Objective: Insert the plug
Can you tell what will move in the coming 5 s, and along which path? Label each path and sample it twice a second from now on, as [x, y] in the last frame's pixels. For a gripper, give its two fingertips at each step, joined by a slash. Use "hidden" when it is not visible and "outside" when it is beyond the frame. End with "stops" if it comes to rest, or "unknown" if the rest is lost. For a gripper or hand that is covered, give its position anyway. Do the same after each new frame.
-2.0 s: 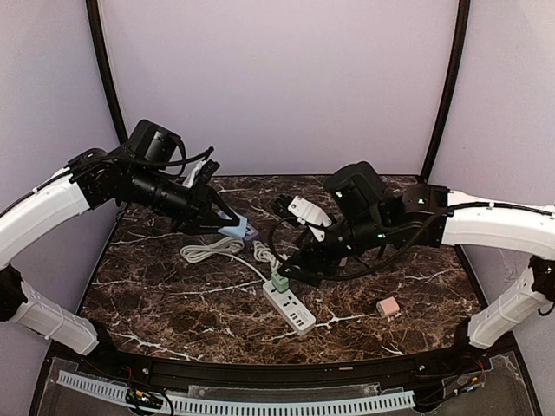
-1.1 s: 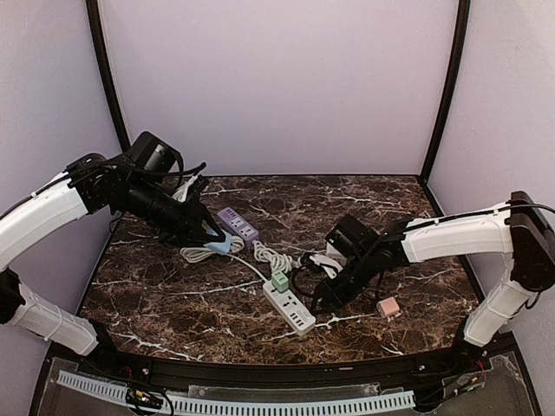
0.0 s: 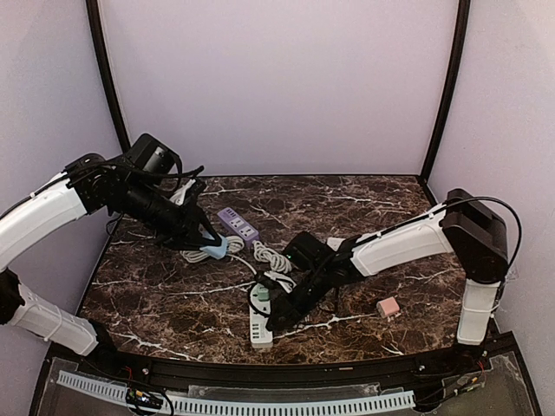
blue plug adapter: [214, 247] [200, 249] [184, 255] [184, 261] [187, 267] [198, 270] [208, 281] [215, 293] [223, 301] [227, 303] [227, 303]
green plug adapter: [262, 292] [242, 289] stops
white power strip: [261, 316] [233, 315] [226, 315] stops
robot's left gripper: [211, 247]/[219, 243] [197, 249]/[205, 246] [182, 257]/[190, 254] [181, 266]/[190, 264] [183, 267]/[191, 267] [196, 270]/[204, 272] [209, 282]/[217, 284] [212, 296]/[220, 299] [223, 301]/[232, 304] stops
robot's right gripper: [268, 329]/[273, 326] [234, 319]/[240, 315] [234, 320]/[240, 316] [251, 303]/[257, 296] [262, 269]/[280, 256] [299, 247]/[330, 234] [321, 230]/[355, 224] [322, 230]/[358, 229] [327, 241]/[361, 233] stops

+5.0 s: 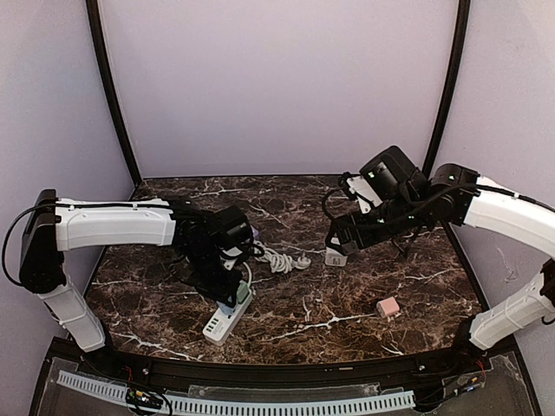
robot's left gripper: [224, 302]/[233, 305] [224, 302]/[232, 306] [225, 303]/[233, 307] [225, 303]/[233, 307] [220, 303]/[228, 307] [223, 304]/[231, 308] [224, 306]/[232, 310] [225, 309]/[234, 313] [226, 310]/[234, 314] [226, 310]/[234, 314] [221, 303]/[244, 314]
robot's right gripper: [328, 242]/[362, 230] [328, 243]/[362, 232] [328, 242]/[362, 232] [329, 245]/[363, 235] [329, 245]/[363, 236] [329, 246]/[363, 236] [330, 248]/[364, 238] [333, 249]/[367, 240] stops

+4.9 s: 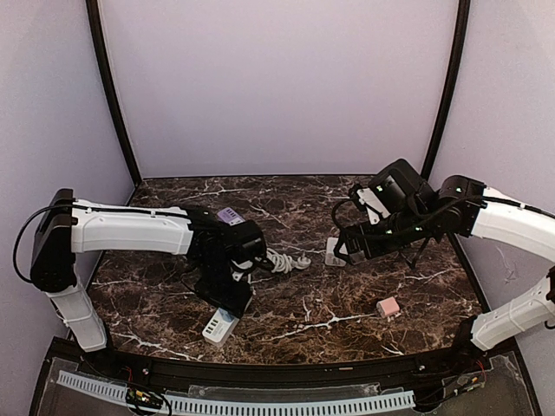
robot's left gripper: [220, 306]/[241, 317] [227, 289]/[246, 299] [228, 287]/[241, 294] [234, 291]/[241, 295] [235, 292]/[242, 296] [235, 292]/[243, 295] [233, 284]/[254, 296] [228, 260]/[264, 277] [197, 236]/[235, 248] [174, 238]/[212, 247] [162, 242]/[200, 249]
robot's right gripper: [336, 251]/[370, 242] [337, 252]/[371, 242] [338, 251]/[372, 241] [339, 251]/[373, 240] [340, 252]/[373, 240] [341, 254]/[375, 242] [342, 254]/[375, 241] [333, 253]/[365, 237] [290, 254]/[318, 235] [269, 262]/[293, 243] [268, 263]/[276, 257]

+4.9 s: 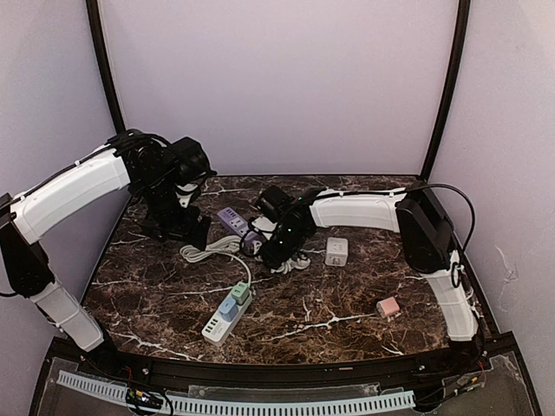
purple power strip: [238, 226] [238, 226] [264, 242] [288, 265] [305, 283] [311, 289] stops
purple strip's bundled white cord: [280, 259] [281, 262] [310, 279] [338, 306] [358, 329] [364, 339] stops
robot's left gripper: [166, 241]/[204, 248] [159, 243]/[196, 250] [160, 243]/[197, 249] [170, 237]/[207, 243] [174, 236]/[211, 241] [180, 236]/[217, 240] [181, 236]/[218, 240] [182, 235]/[219, 240] [204, 232]/[240, 232] [259, 237]/[294, 240] [307, 248]/[338, 259]
robot's right gripper: [267, 266]/[280, 255] [270, 265]/[278, 259] [299, 279]/[308, 273] [326, 314]/[335, 307] [346, 331]/[356, 325] [353, 341]/[363, 335] [344, 341]/[369, 328] [335, 291]/[368, 281] [343, 251]/[377, 250] [373, 258]/[406, 264] [394, 271]/[427, 284]

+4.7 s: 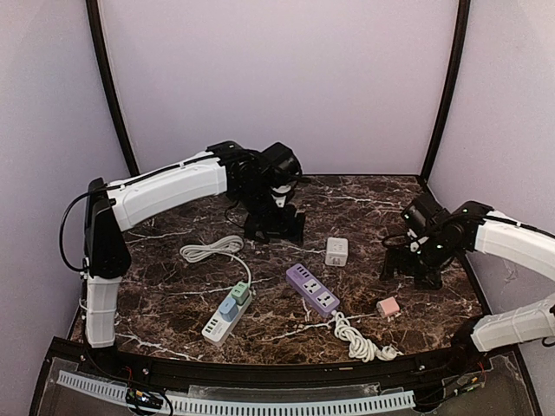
pink plug adapter: [388, 308] hidden hidden hidden [388, 308] [389, 307] [389, 306] [389, 298] [394, 265] [368, 253] [345, 242]
robot's left gripper: [270, 243]/[302, 245] [335, 259]/[361, 277] [371, 283]/[389, 307] [378, 296]/[390, 318] [380, 297]/[390, 318] [379, 303]/[387, 321] [382, 304]/[388, 317] [380, 299]/[385, 312] [385, 257]/[393, 273] [354, 243]/[363, 259] [333, 238]/[340, 255]
robot's right gripper: [382, 277]/[415, 286] [403, 254]/[437, 270] [430, 219]/[463, 242] [433, 218]/[465, 243] [430, 224]/[462, 248] [430, 227]/[461, 251] [429, 230]/[460, 254] [427, 229]/[459, 252] [420, 208]/[452, 231] [400, 201]/[431, 221] [362, 206]/[386, 225]

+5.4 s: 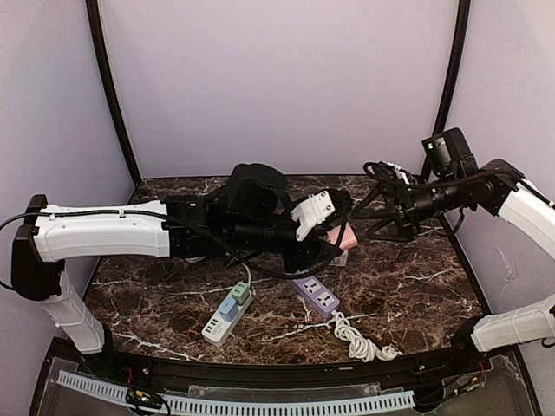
pink plug adapter: [342, 237] [348, 233] [349, 233] [350, 234] [351, 233] [351, 232] [350, 231] [344, 232] [339, 234] [316, 250] [313, 264]
robot's left gripper: [333, 233]/[340, 251] [339, 228]/[346, 246] [340, 227]/[346, 245] [341, 229]/[348, 247] [343, 225]/[350, 244] [340, 215]/[353, 253] [330, 215]/[345, 259] [297, 209]/[318, 252] [257, 207]/[283, 246] [210, 210]/[244, 235] [178, 236]/[216, 245]
robot's right gripper: [353, 215]/[367, 235] [351, 217]/[359, 236] [349, 221]/[355, 237] [348, 223]/[353, 236] [347, 226]/[350, 235] [348, 228]/[350, 234] [347, 226]/[351, 232] [347, 226]/[352, 228] [333, 234]/[340, 235] [311, 251]/[318, 251] [308, 268]/[315, 266]

